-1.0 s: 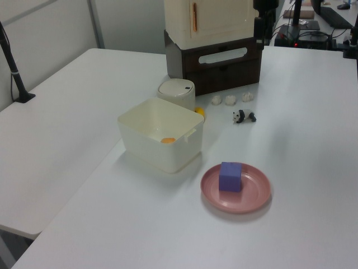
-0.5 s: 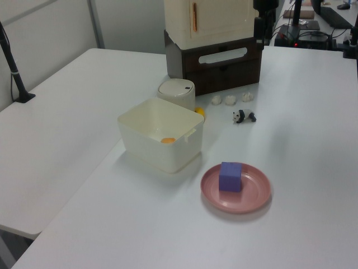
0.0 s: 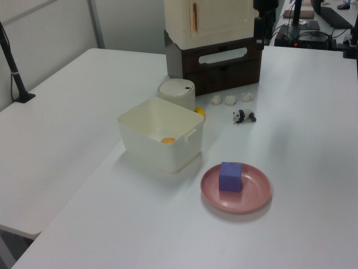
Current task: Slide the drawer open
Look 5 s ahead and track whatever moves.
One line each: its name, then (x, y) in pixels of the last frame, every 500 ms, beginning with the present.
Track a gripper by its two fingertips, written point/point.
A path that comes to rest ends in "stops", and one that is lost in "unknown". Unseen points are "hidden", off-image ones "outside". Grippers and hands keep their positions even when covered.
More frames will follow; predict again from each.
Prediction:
gripper: (268, 38)/(260, 48) (268, 39)/(261, 49) (268, 39)/(261, 50) (256, 44)/(255, 55) (241, 50)/(241, 63) (229, 61)/(230, 75) (224, 54)/(225, 68) (223, 46)/(224, 61) (221, 55)/(224, 70) (222, 57)/(225, 69) (224, 58)/(226, 65)

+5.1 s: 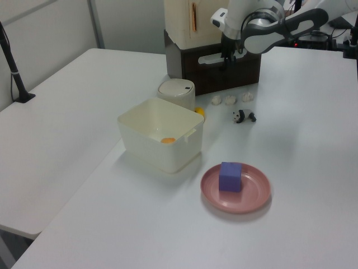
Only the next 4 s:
dark brown drawer with white handle: (222, 56) (225, 60) (225, 61) (225, 61) (225, 61) (225, 61) (225, 61) (226, 62) (228, 64)
gripper: (224, 58)/(225, 65) (226, 64)/(228, 70) (233, 70)/(236, 76) (240, 68)/(242, 73) (234, 57)/(235, 64) (228, 62)/(229, 69) (228, 63)/(229, 69) (228, 65)/(229, 70) (231, 71)/(232, 76)

